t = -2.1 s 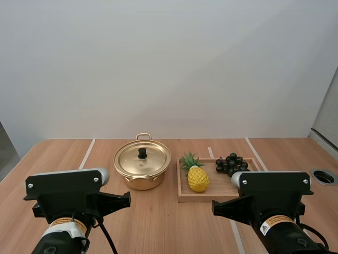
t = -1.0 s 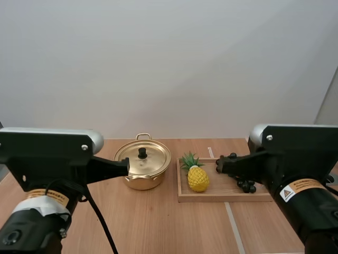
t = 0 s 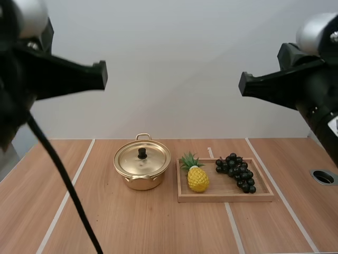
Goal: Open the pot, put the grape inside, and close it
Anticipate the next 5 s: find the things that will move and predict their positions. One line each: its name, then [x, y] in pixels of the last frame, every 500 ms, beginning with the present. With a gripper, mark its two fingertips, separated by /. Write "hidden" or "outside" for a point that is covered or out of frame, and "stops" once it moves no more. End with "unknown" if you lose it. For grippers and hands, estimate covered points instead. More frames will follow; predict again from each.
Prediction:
robot's left gripper: [41, 21]/[41, 21] outside outside outside [91, 56]/[122, 68] [113, 93]/[137, 105] [131, 136]/[148, 150] [135, 136]/[150, 149] [138, 137]/[152, 149] [139, 145]/[152, 156] [138, 147]/[151, 158]
robot's right gripper: [284, 52]/[284, 52] outside outside [249, 2]/outside [253, 12]/[296, 4] [247, 26]/[288, 15] [234, 64]/[269, 55] [234, 66]/[268, 57] stops

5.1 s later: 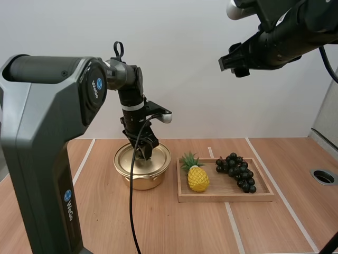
gold pot lid with black knob: [143, 158] [141, 146] [131, 46] hidden hidden hidden hidden hidden hidden hidden hidden
bunch of dark grapes: [237, 171] [237, 171] [237, 171] [237, 171] [237, 171] [237, 171] [237, 171] [237, 171] [237, 171] [236, 154] [234, 125]
robot's left gripper: [138, 148]/[149, 157] [142, 138]/[147, 142] [131, 46]/[140, 52] outside outside outside outside outside outside outside outside
robot's right gripper: [233, 68]/[267, 58] [232, 68]/[266, 58] [233, 69]/[267, 60] [233, 84]/[266, 78] [228, 125]/[254, 117] [237, 147]/[261, 140] [232, 160]/[252, 155] [232, 167]/[250, 160] [230, 174]/[247, 168] [229, 179]/[243, 175] [230, 159]/[242, 156]

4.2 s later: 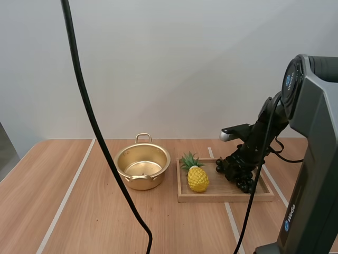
bunch of dark grapes: [237, 171] [235, 142] [234, 113] [232, 84] [187, 87] [146, 98] [143, 118] [140, 139] [138, 156] [138, 160] [138, 161]
robot's right gripper: [228, 178]/[246, 173] [229, 178]/[242, 175] [233, 141]/[246, 138] [224, 92]/[237, 89] [160, 73]/[173, 70] [139, 107]/[150, 102] [127, 136]/[137, 132] [133, 156]/[141, 151] [137, 164]/[145, 159] [144, 171]/[151, 166] [146, 177]/[153, 172]

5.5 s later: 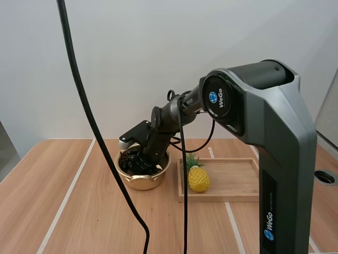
gold pot lid with black knob: hidden hidden hidden hidden hidden hidden [135, 58] [135, 91] [135, 133] [136, 148] [139, 146]
robot's left gripper: outside outside outside outside outside outside [128, 27]/[138, 33] [132, 105]/[139, 111] [134, 132]/[138, 139] [138, 138]/[143, 143] [142, 133]/[146, 138]
robot's right gripper: [142, 180]/[156, 167] [141, 165]/[157, 152] [141, 120]/[161, 109] [196, 56]/[224, 49] outside outside outside outside outside outside outside

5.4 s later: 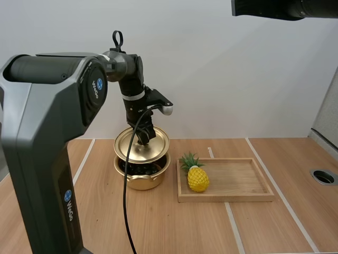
gold pot lid with black knob: [142, 144] [142, 150] [142, 154] [143, 153] [144, 152] [142, 155] [141, 157] stops
robot's left gripper: [143, 137]/[147, 142] [143, 142]/[147, 147] [142, 146]/[146, 151] [141, 136]/[145, 141] [144, 144]/[148, 149] [143, 147]/[146, 152] [142, 150]/[146, 155] [143, 152]/[147, 157] [139, 136]/[152, 148] [124, 48]/[144, 65] outside

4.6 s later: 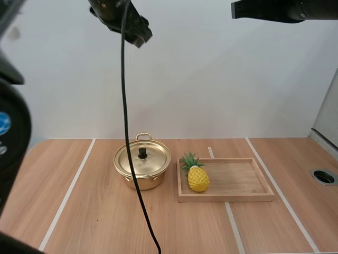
robot's left gripper: [118, 26]/[141, 44] outside outside outside outside [15, 33]/[16, 33] [60, 100]/[60, 100] [84, 143]/[84, 143] [90, 160]/[90, 160] [90, 169]/[90, 169] [92, 183]/[92, 183]
robot's right gripper: [270, 1]/[270, 1] [269, 1]/[269, 1] outside outside outside [311, 44]/[311, 44] [279, 98]/[279, 98] [275, 120]/[275, 120] [258, 161]/[258, 161] [245, 163]/[245, 163] [244, 188]/[244, 188]

